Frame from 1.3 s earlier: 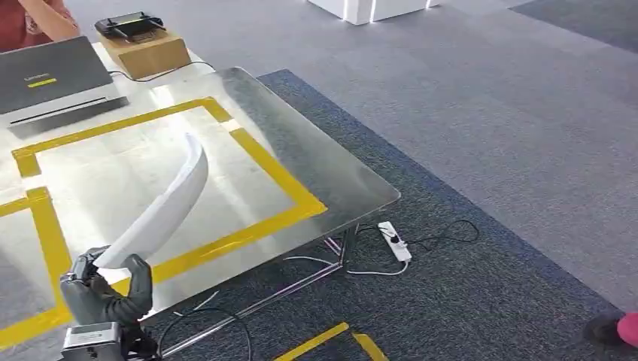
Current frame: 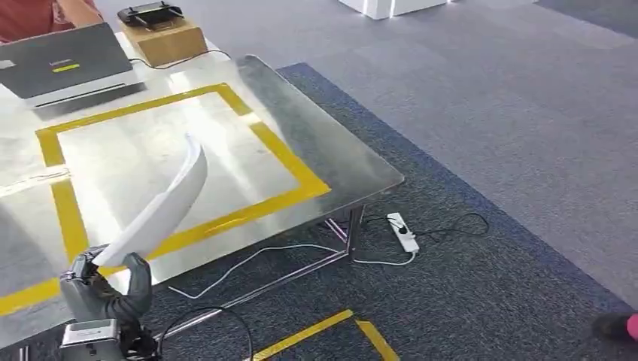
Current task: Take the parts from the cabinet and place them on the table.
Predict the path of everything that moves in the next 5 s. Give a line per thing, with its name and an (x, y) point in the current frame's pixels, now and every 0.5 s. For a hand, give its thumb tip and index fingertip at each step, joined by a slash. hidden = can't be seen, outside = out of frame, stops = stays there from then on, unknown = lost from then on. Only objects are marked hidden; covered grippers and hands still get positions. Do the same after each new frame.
white curved plastic part: (162, 206) (162, 206) (164, 206) (167, 207) (166, 207) (165, 207) (164, 207) (170, 205) (183, 187) (189, 168) (190, 155)
left robot hand: (132, 257)/(105, 248) (134, 256)/(104, 249) (135, 255)/(104, 249) (140, 255)/(108, 249) (137, 255)/(106, 249) (137, 256)/(108, 248) (134, 257)/(108, 247) (140, 256)/(115, 246) (155, 231)/(134, 220) (166, 204)/(149, 191) (173, 183)/(159, 170)

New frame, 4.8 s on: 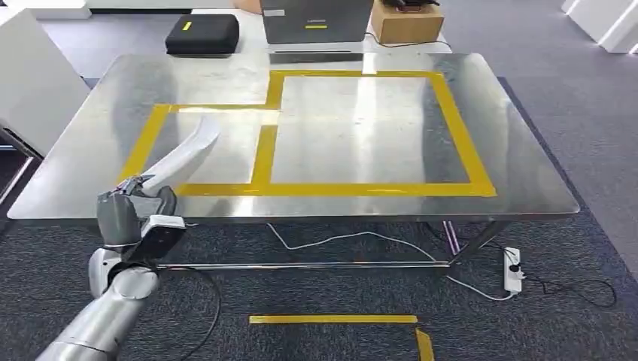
white curved plastic part: (185, 159) (196, 150) (201, 149) (199, 153) (203, 156) (206, 159) (203, 165) (196, 174) (201, 174) stops
left robot hand: (166, 189)/(151, 177) (182, 175)/(170, 161) (190, 168)/(180, 153) (191, 166)/(182, 149) (193, 175)/(186, 146) (195, 184)/(189, 144) (197, 187)/(190, 142) (199, 186)/(189, 142) (195, 187)/(185, 144) (187, 190)/(175, 147) (183, 190)/(170, 149)

